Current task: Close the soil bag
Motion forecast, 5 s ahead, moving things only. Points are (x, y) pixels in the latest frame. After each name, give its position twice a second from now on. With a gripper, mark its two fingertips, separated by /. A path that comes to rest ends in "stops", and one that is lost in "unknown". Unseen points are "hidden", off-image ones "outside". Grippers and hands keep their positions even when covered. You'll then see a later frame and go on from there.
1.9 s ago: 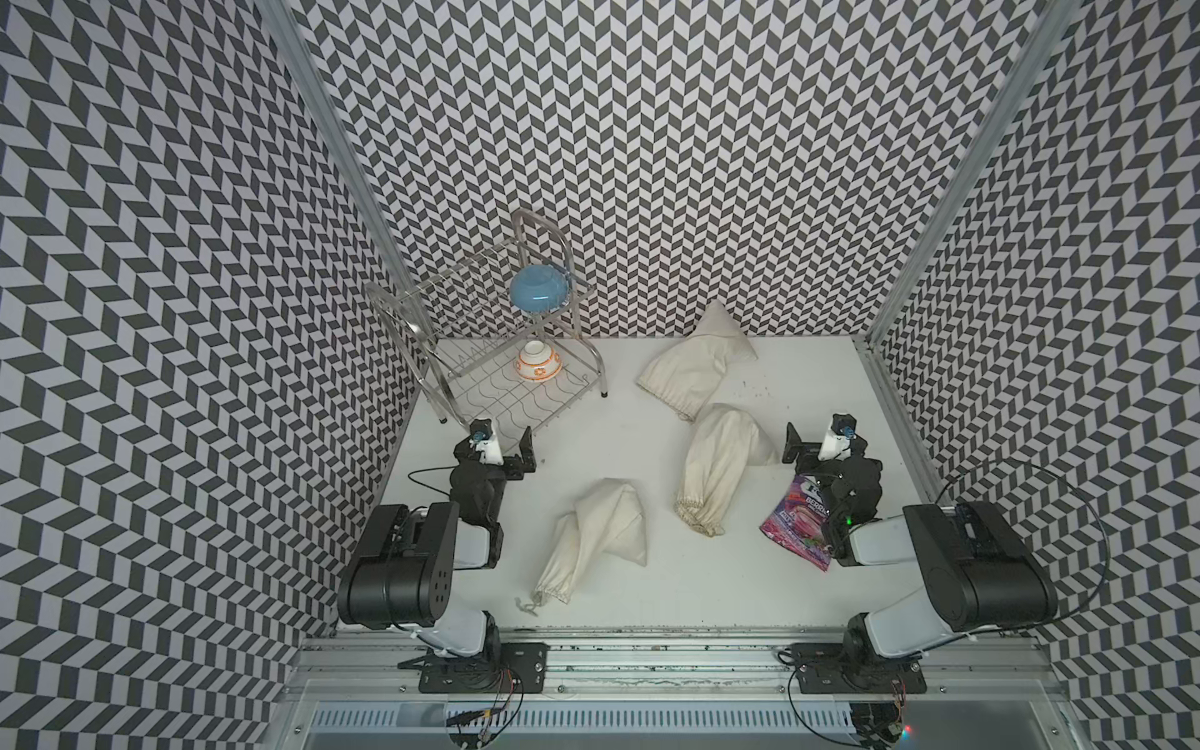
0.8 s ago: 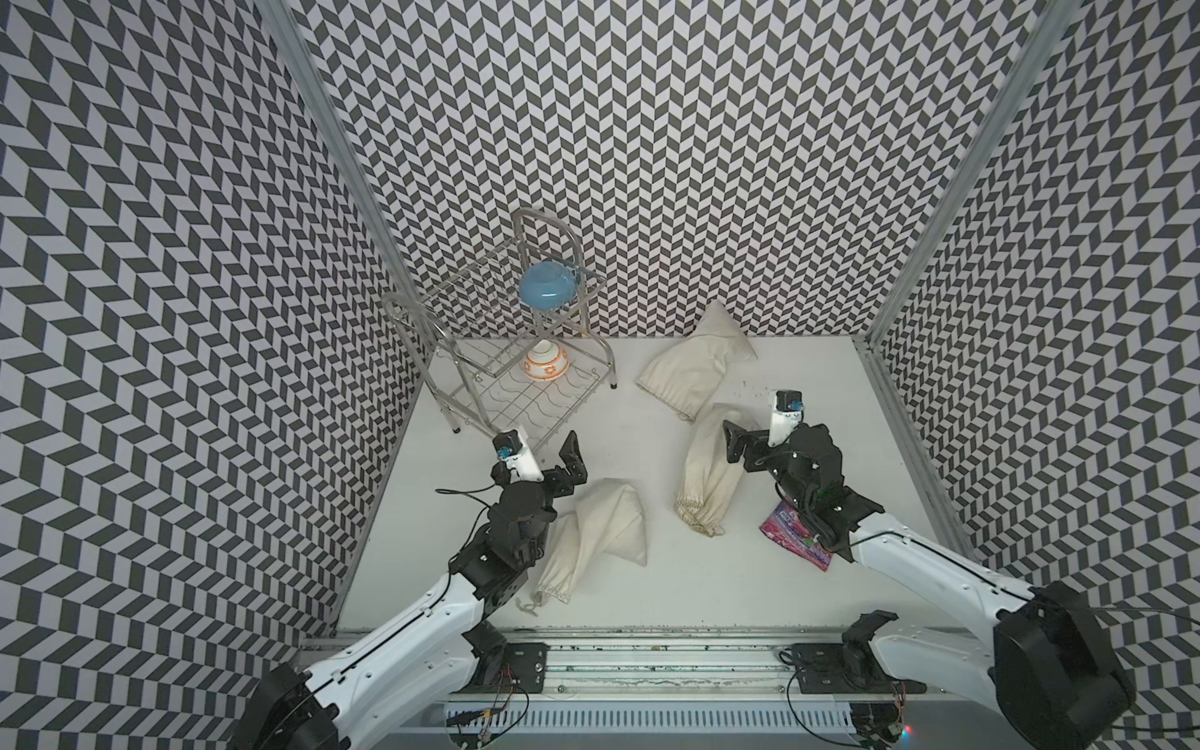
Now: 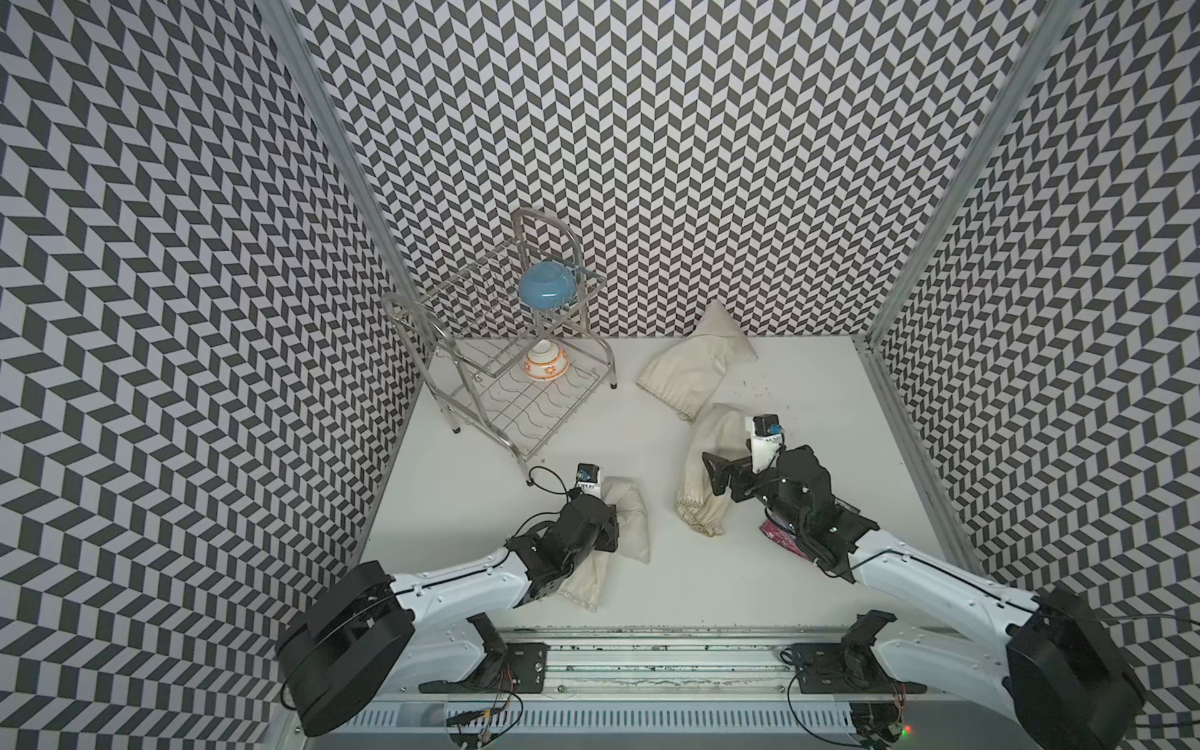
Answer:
cream cloth drawstring bag: (604, 538) (629, 466) (634, 448) (637, 445) (641, 441) (641, 441) (642, 440) stops
robot's left gripper: (606, 509)/(613, 510) (637, 421)/(646, 421) (583, 429)/(623, 429) (552, 480)/(592, 478) (572, 491)/(603, 496) (589, 487)/(615, 496) (604, 492)/(611, 495) (604, 489)/(605, 490) (607, 495)/(614, 498) (609, 496)/(619, 500) (610, 490)/(611, 491)
robot's right gripper: (703, 455)/(745, 444) (706, 456)/(748, 445) (675, 469)/(713, 449) (614, 488)/(640, 471) (648, 454)/(649, 453) (650, 456)/(651, 455) (650, 452)/(651, 452) (667, 435)/(668, 434) (661, 437)/(662, 436) (661, 435)/(662, 434) (671, 426)/(672, 426)

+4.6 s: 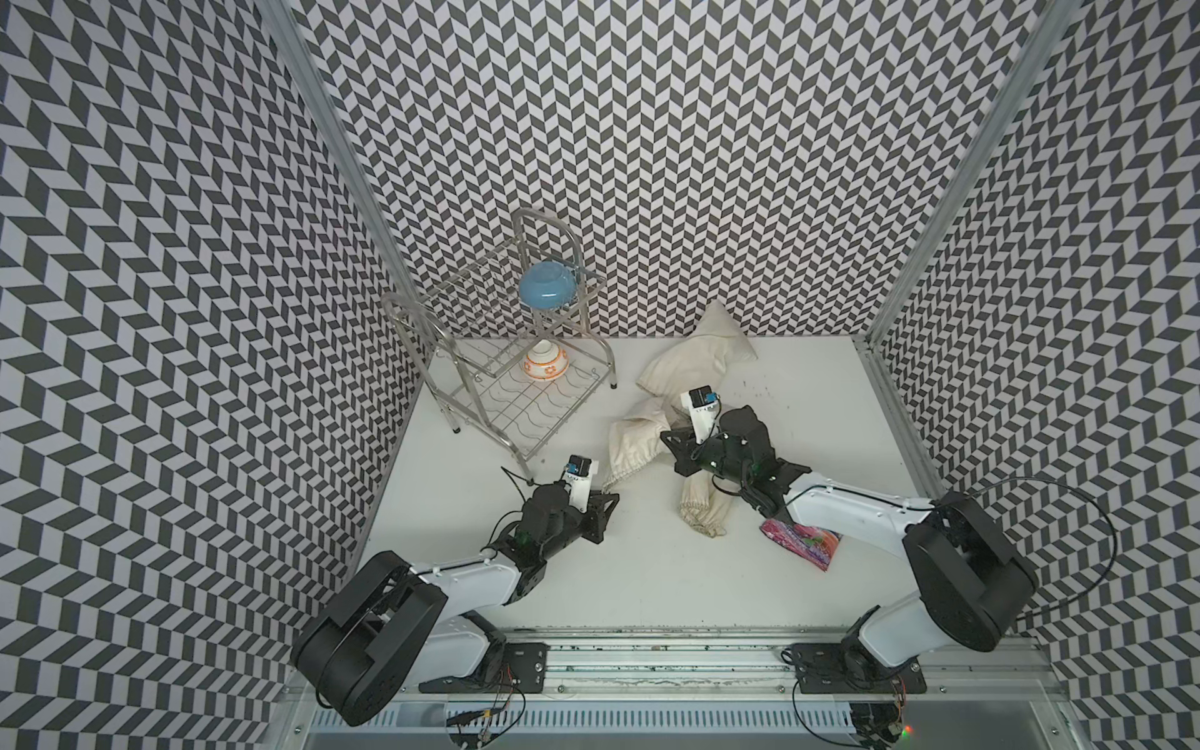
robot's left gripper: (610, 496)/(618, 499) (609, 485)/(610, 486) (613, 448)/(614, 448) (630, 400)/(634, 401) (629, 402)/(630, 403) (633, 359)/(634, 359) (638, 350)/(639, 350) (638, 349)/(639, 349) (603, 347)/(604, 347) (584, 342)/(585, 342) (575, 356)/(576, 356)
robot's right gripper: (661, 434)/(662, 434) (677, 422)/(678, 421) (709, 398)/(725, 394) (671, 433)/(697, 397) (654, 404)/(657, 401) (680, 400)/(696, 388) (640, 383)/(662, 362) (625, 375)/(643, 359) (665, 357)/(674, 353) (676, 350)/(689, 343) (664, 355)/(673, 350)

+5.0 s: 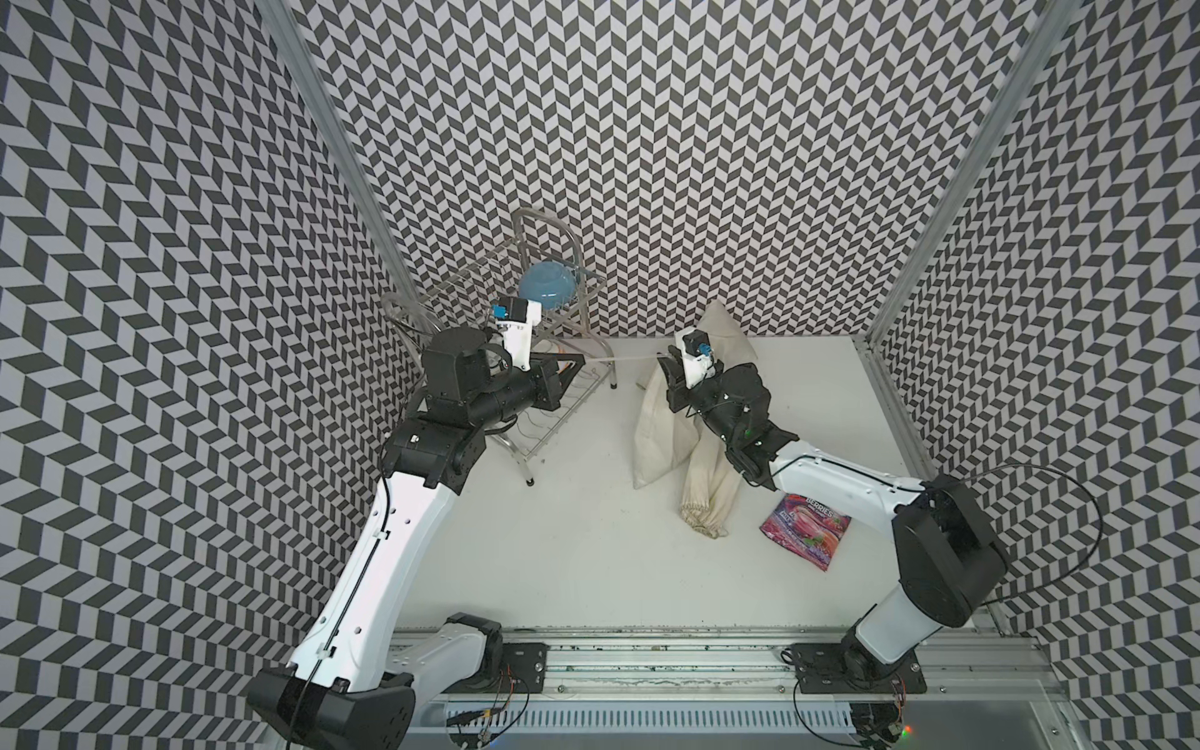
cream cloth drawstring bag: (662, 426) (656, 416) (651, 452) (652, 459) (651, 450) (680, 431) (655, 445) (647, 451) (642, 453) stops
cream cloth drawstring bag: (720, 463) (720, 463) (720, 463) (720, 463) (720, 463) (720, 463) (720, 463) (720, 463) (711, 461) (700, 458) (696, 456)
robot's left gripper: (575, 356)/(576, 356) (573, 369)/(574, 369) (587, 335)/(588, 335) (589, 331)/(590, 331) (571, 340)/(572, 340) (538, 354)/(540, 354) (486, 432)/(501, 427) (492, 392)/(548, 394) (621, 456)/(664, 478) (637, 464)/(665, 477) (658, 476)/(677, 487)
robot's right gripper: (664, 355)/(673, 350) (674, 388)/(689, 381) (642, 408)/(679, 377) (595, 424)/(619, 384) (625, 374)/(631, 369) (658, 395)/(664, 391) (635, 455)/(663, 428) (732, 471)/(775, 469) (714, 468)/(715, 468) (700, 427)/(701, 427) (696, 427)/(696, 427)

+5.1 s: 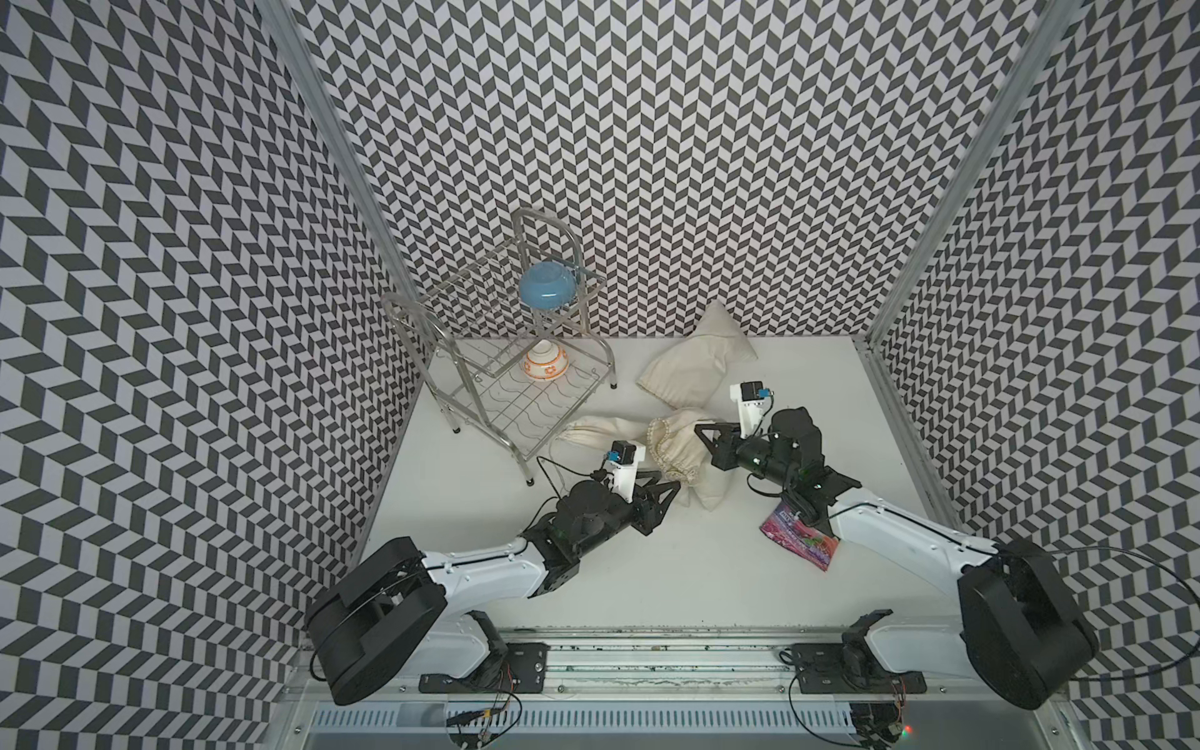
robot's left gripper: (661, 476)/(679, 486) (680, 489)/(688, 495) (682, 480)/(691, 486) (680, 485)/(681, 486) (641, 398)/(642, 398) (646, 376)/(646, 376) (645, 377)/(646, 377) (593, 358)/(594, 358) (570, 365)/(571, 365) (565, 350)/(566, 350) (562, 350)/(563, 350)
robot's right gripper: (695, 427)/(696, 427) (695, 425)/(696, 425) (695, 425)/(696, 425) (707, 416)/(709, 416) (718, 408)/(743, 400) (663, 440)/(691, 406) (647, 401)/(658, 390) (701, 388)/(711, 384) (701, 415)/(722, 406) (638, 424)/(664, 393) (632, 387)/(638, 380)

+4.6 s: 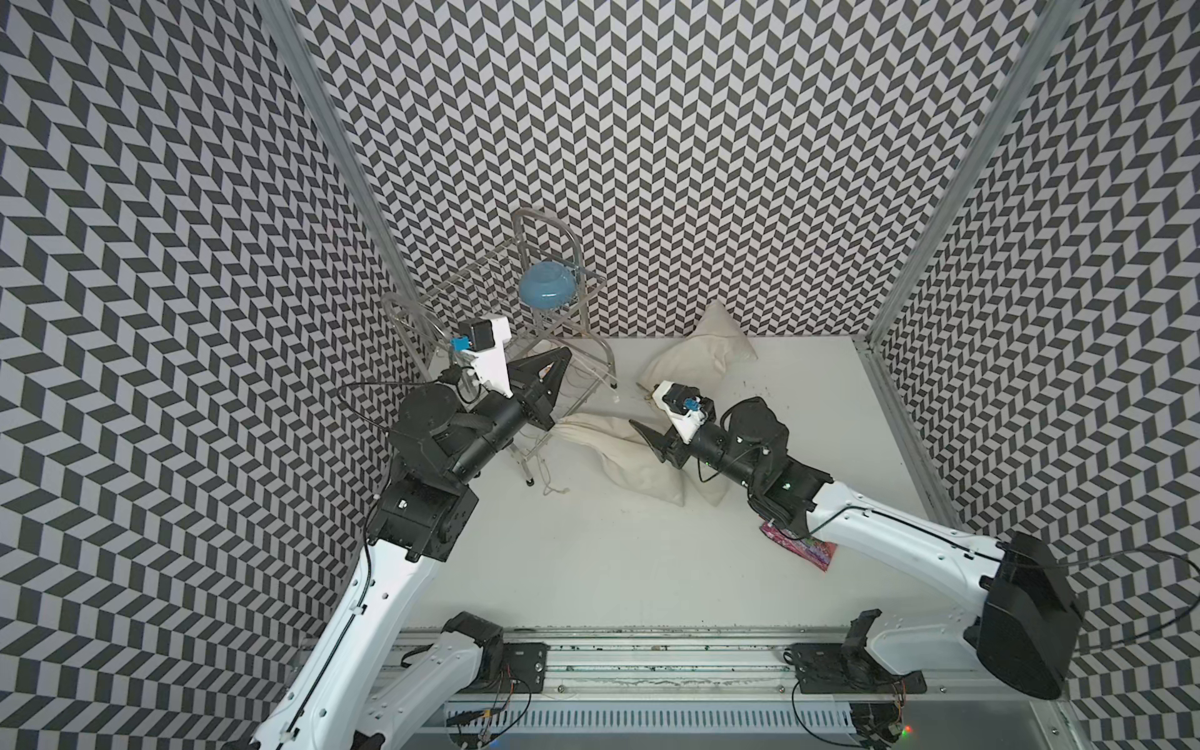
robot's left gripper: (565, 350)/(566, 350) (559, 352)/(560, 352) (557, 368)/(559, 369) (475, 336)/(477, 336) (591, 395)/(609, 400) (638, 409)/(664, 425) (661, 422)/(683, 447) (672, 424)/(684, 438) (678, 427)/(679, 428) (621, 424)/(622, 425) (597, 424)/(598, 424)
robot's right gripper: (631, 421)/(655, 390) (635, 389)/(641, 383) (682, 373)/(686, 371) (743, 426)/(746, 425) (700, 393)/(702, 391) (682, 403)/(685, 400) (681, 404)/(683, 402) (680, 406)/(682, 403) (679, 407)/(681, 404) (658, 405)/(663, 401) (664, 412)/(675, 402)

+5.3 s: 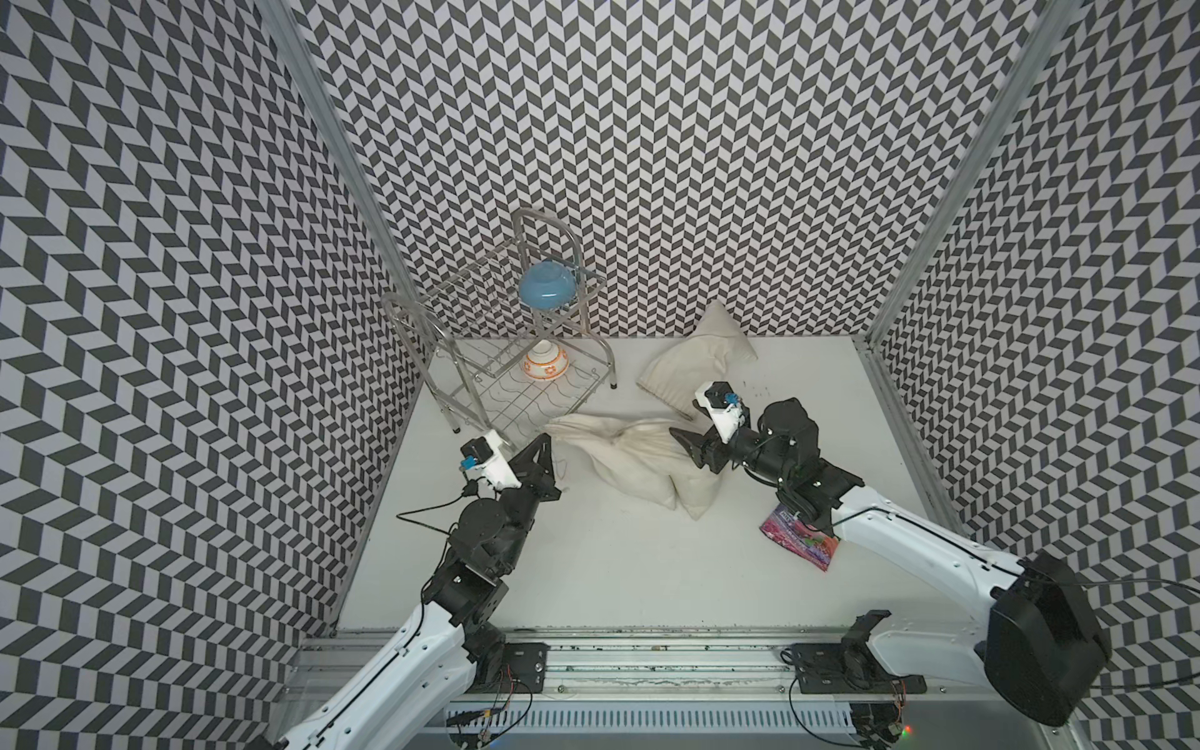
cream cloth drawstring bag: (681, 463) (649, 469) stops
cream cloth drawstring bag: (696, 364) (696, 364) (706, 372) (717, 381) (712, 395) (683, 415) (671, 424) stops
robot's left gripper: (545, 436)/(546, 436) (491, 479)/(504, 467) (505, 428)/(540, 417) (585, 427)/(623, 433) (631, 439)/(667, 449) (611, 439)/(649, 446) (607, 438)/(646, 446) (603, 437)/(642, 444) (602, 440)/(641, 447) (605, 441)/(644, 448) (633, 423)/(670, 443)
robot's right gripper: (671, 429)/(693, 405) (685, 377)/(723, 365) (676, 395)/(705, 389) (722, 381)/(723, 381) (700, 395)/(702, 395) (692, 427)/(713, 417) (668, 482)/(685, 470) (660, 474)/(671, 468) (655, 470)/(665, 466) (678, 455)/(679, 455) (714, 438)/(715, 437)

